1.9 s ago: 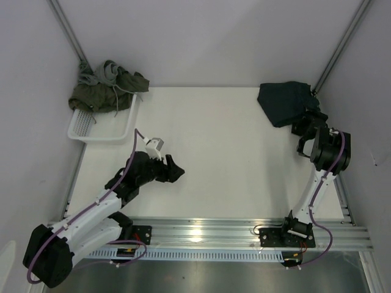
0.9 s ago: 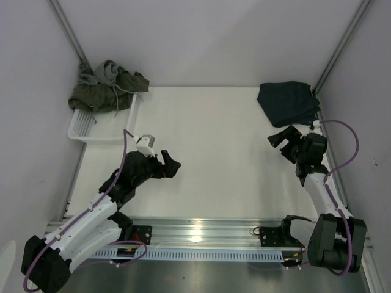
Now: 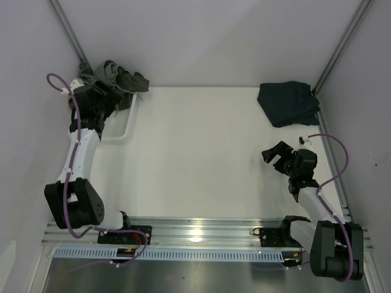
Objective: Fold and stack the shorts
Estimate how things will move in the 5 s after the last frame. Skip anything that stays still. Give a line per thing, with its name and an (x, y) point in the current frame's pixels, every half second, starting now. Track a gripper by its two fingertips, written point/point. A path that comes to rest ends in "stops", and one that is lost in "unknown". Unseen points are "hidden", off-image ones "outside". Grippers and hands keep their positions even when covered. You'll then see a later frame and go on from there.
grey shorts: (103, 74) (103, 74) (103, 73) (105, 73) (109, 72) (124, 68) (117, 53) (132, 118) (184, 146) (202, 146) (211, 145)
olive green shorts: (108, 93) (108, 93) (108, 92) (110, 94) (117, 101) (125, 106) stops
white plastic basket: (104, 114) (104, 114) (105, 112) (106, 113) (111, 121) (116, 126) stops
robot's left gripper: (109, 110)/(121, 93) (108, 94)/(114, 76) (111, 81)/(113, 68) (106, 72)/(106, 72) (108, 69)/(108, 69) (122, 46)/(122, 46) outside (107, 51)/(107, 51) (209, 125)/(209, 125) (172, 136)/(193, 135) (138, 139)/(160, 139)

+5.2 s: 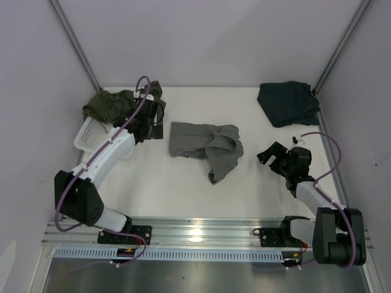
olive green shorts: (124, 105) (115, 107) (109, 97) (109, 90) stops
white plastic basket: (115, 126) (112, 126) (110, 114) (109, 107) stops
robot's left gripper: (133, 134)/(155, 134) (139, 142)/(144, 142) (136, 124)/(138, 125) (129, 113)/(138, 113) (128, 107)/(148, 106) (152, 138)/(173, 139) (151, 161)/(172, 161) (161, 167)/(181, 168) (192, 178)/(210, 181) (202, 173)/(218, 176) (214, 173)/(214, 173)
robot's right gripper: (258, 155)/(273, 163) (258, 155)/(272, 163) (257, 156)/(271, 164) (257, 155)/(271, 164) (251, 155)/(265, 161) (237, 138)/(252, 140) (235, 140)/(246, 140) (237, 146)/(243, 145) (242, 141)/(242, 141) stops

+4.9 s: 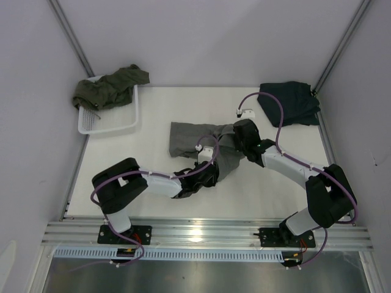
grey shorts: (211, 145) (214, 137) (205, 143) (201, 150) (200, 150) (200, 150) (197, 137) (166, 167) (167, 150) (171, 145) (158, 144)
robot's left gripper: (211, 174)/(216, 175) (182, 143)/(182, 143) (164, 148)/(164, 148) (161, 172)/(161, 172) (157, 174)/(162, 174) (160, 174)/(160, 174) (148, 132)/(148, 132) (113, 115)/(113, 115) (153, 104)/(153, 104) (147, 97)/(147, 97) (146, 96)/(146, 96)
robot's right gripper: (242, 141)/(242, 141) (259, 129)/(259, 129) (254, 160)/(254, 160) (248, 169)/(249, 169) (245, 171)/(248, 171) (245, 171)/(245, 171) (254, 125)/(254, 125) (299, 107)/(299, 107) (232, 129)/(240, 128) (198, 164)/(210, 145) (169, 192)/(177, 169)

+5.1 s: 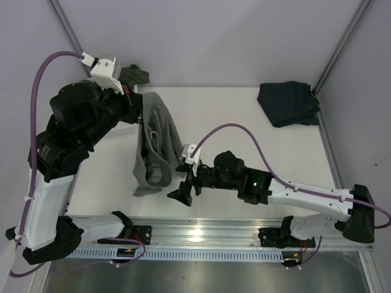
grey shorts: (156, 144) (159, 144) (160, 144) (161, 144) (161, 143) (161, 142) (172, 142) (167, 136) (196, 89) (208, 118) (205, 143)
robot's left gripper: (146, 96)/(146, 96) (143, 94)/(143, 94) (146, 93)/(146, 93) (145, 93)/(145, 93) (146, 92)/(146, 92) (144, 91)/(144, 91) (137, 86)/(137, 86) (148, 61)/(148, 61) (157, 36)/(157, 36) (165, 134)/(165, 134) (152, 157)/(157, 156)
robot's right gripper: (167, 193)/(175, 170) (158, 179)/(170, 162) (165, 177)/(179, 155) (171, 167)/(184, 151) (174, 172)/(182, 160) (183, 174)/(183, 174) (197, 186)/(197, 186) (225, 136)/(225, 136) (247, 62)/(247, 62) (247, 141)/(247, 141) (235, 182)/(236, 182)

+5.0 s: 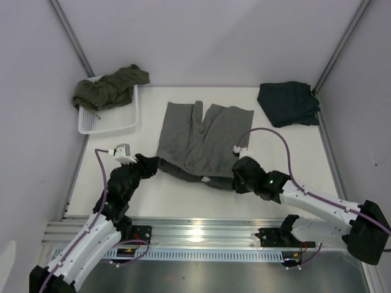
grey shorts: (205, 144) (205, 154) (205, 154) (205, 154) (205, 154) (209, 158) (219, 166) (223, 168) (223, 169) (219, 170) (203, 174)
robot's left gripper: (150, 159)/(158, 157) (137, 170)/(154, 164) (137, 149)/(154, 140) (106, 144)/(119, 129) (105, 144)/(119, 129) (114, 143)/(128, 130) (148, 150)/(163, 141) (154, 153)/(167, 146) (158, 148)/(165, 144) (152, 145)/(152, 145) (133, 140)/(133, 140)
robot's right gripper: (234, 185)/(235, 185) (223, 208)/(239, 202) (184, 196)/(199, 189) (151, 185)/(162, 181) (150, 187)/(159, 184) (181, 199)/(181, 199) (212, 218)/(212, 218) (215, 220)/(215, 220) (215, 222)/(215, 222) (213, 227)/(213, 227) (188, 238)/(188, 238)

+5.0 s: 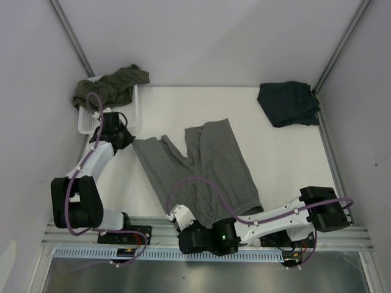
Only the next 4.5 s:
grey shorts: (202, 174) (188, 177) (186, 176) (191, 172) (196, 169) (202, 171) stops
robot's left gripper: (132, 140)/(132, 140) (118, 122)/(118, 122) (121, 112)/(121, 112) (160, 100)/(160, 100) (182, 95)/(182, 95) (190, 105)/(205, 102) (170, 99)/(190, 96) (162, 136)/(182, 134) (168, 153)/(188, 154) (170, 162)/(190, 164)
robot's right gripper: (186, 238)/(186, 238) (170, 233)/(170, 233) (185, 221)/(185, 221) (205, 216)/(205, 216) (228, 211)/(228, 211) (240, 213)/(252, 215) (229, 211)/(248, 212) (214, 220)/(233, 224) (211, 220)/(229, 227) (218, 208)/(233, 216)

